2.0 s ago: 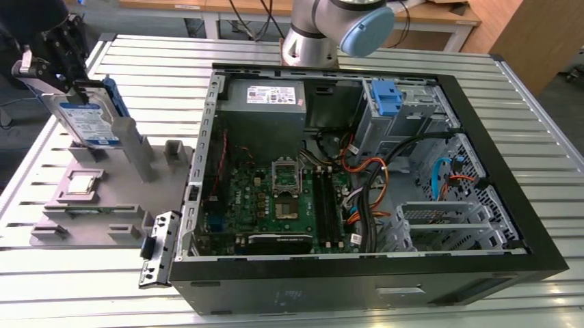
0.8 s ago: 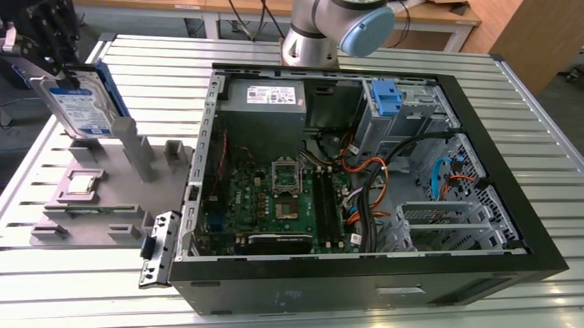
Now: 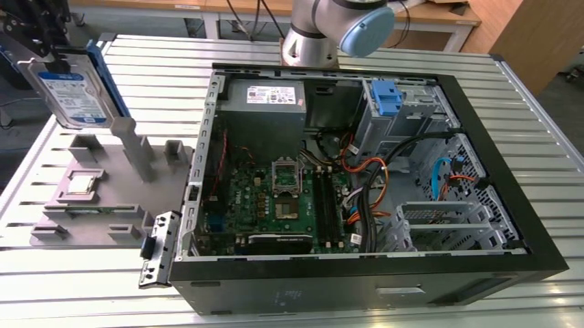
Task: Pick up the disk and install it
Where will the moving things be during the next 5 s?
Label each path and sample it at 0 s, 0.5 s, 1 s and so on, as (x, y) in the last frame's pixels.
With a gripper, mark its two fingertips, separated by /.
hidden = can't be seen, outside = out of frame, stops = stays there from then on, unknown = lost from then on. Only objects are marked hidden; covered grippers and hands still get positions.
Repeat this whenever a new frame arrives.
hard drive in blue caddy: (74, 87) (69, 80) (66, 74) (66, 73) (66, 73) (66, 73) (65, 73) (64, 71) (62, 68) (59, 64) (56, 58)
gripper: (67, 59)/(60, 71) (62, 50)/(54, 61) (59, 45)/(51, 56) (59, 45)/(50, 56) (59, 44)/(50, 56) (58, 44)/(50, 56) (58, 44)/(50, 56) (58, 43)/(49, 54) (55, 38)/(46, 50) (51, 32)/(43, 44) (47, 26)/(38, 37)

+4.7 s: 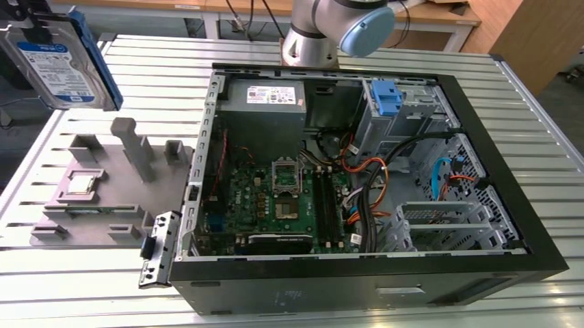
hard drive in blue caddy: (58, 62) (55, 56) (52, 50) (49, 45) (47, 40) (45, 36) (43, 31) (41, 26) (41, 25) (43, 25) (49, 26)
gripper: (50, 30)/(41, 41) (46, 23)/(37, 34) (41, 15)/(31, 26) (37, 9)/(27, 20) (37, 9)/(27, 20) (34, 4)/(24, 15) outside/(16, 4) outside outside outside outside

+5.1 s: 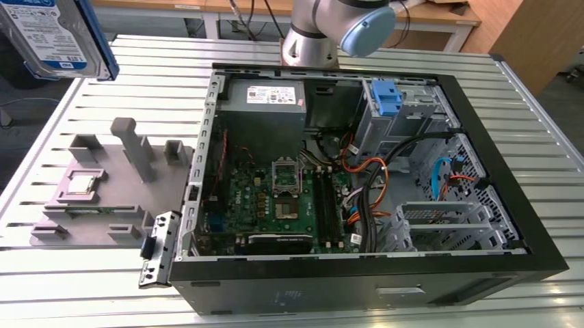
hard drive in blue caddy: (51, 26) (61, 26) (71, 26) (81, 27) (91, 27) (101, 28) (111, 28) (121, 29) (133, 29) (145, 30) (158, 30)
gripper: outside outside outside outside outside outside outside outside outside outside outside/(148, 1)

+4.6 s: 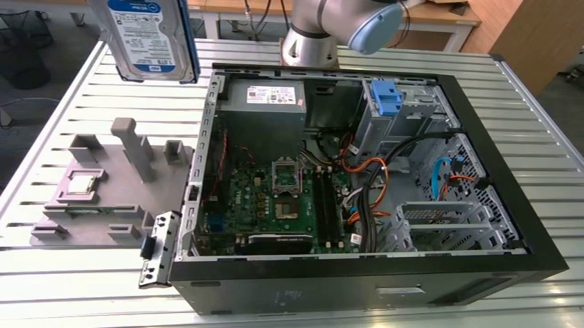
hard drive in blue caddy: (147, 30) (161, 30) (174, 31) (188, 31) (202, 31) (218, 32) (234, 33) (250, 33) (266, 33) (282, 34) (299, 36)
gripper: outside outside/(151, 1) outside/(167, 2) outside/(184, 3) outside/(201, 4) outside/(218, 5) outside/(235, 6) outside/(252, 7) outside/(269, 8) outside/(287, 9) (304, 0)/(304, 10)

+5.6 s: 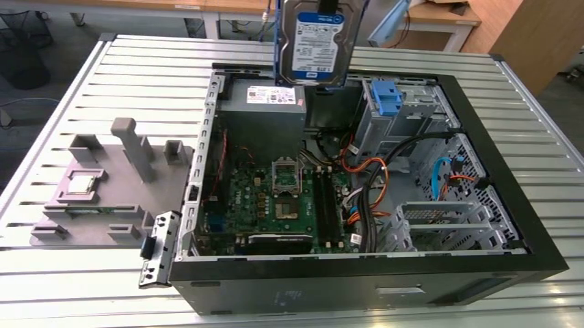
hard drive in blue caddy: (318, 36) (333, 37) (337, 38) (338, 40) (339, 43) (341, 47) (343, 53) (345, 59) (347, 65) (349, 71) (350, 77)
gripper: (323, 1)/(325, 12) (338, 3)/(340, 13) (341, 3)/(343, 13) (342, 5)/(344, 16) (343, 9)/(345, 19) (344, 13)/(347, 24) (346, 18)/(349, 30) (348, 24)/(351, 37) (350, 30)/(352, 43) (351, 35)/(354, 48) (353, 41)/(356, 54)

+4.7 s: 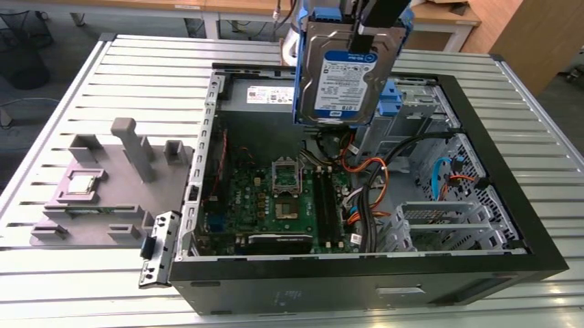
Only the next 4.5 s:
hard drive in blue caddy: (349, 73) (351, 79) (353, 86) (355, 91) (355, 93) (356, 93) (357, 93) (358, 94) (359, 94) (362, 98)
gripper: (352, 37)/(355, 51) (354, 43)/(357, 57) (356, 50)/(359, 64) (357, 55)/(361, 70) (358, 56)/(361, 72) (358, 56)/(361, 72) (357, 57)/(360, 72) (357, 57)/(360, 72) (362, 57)/(365, 72) (365, 62)/(368, 77)

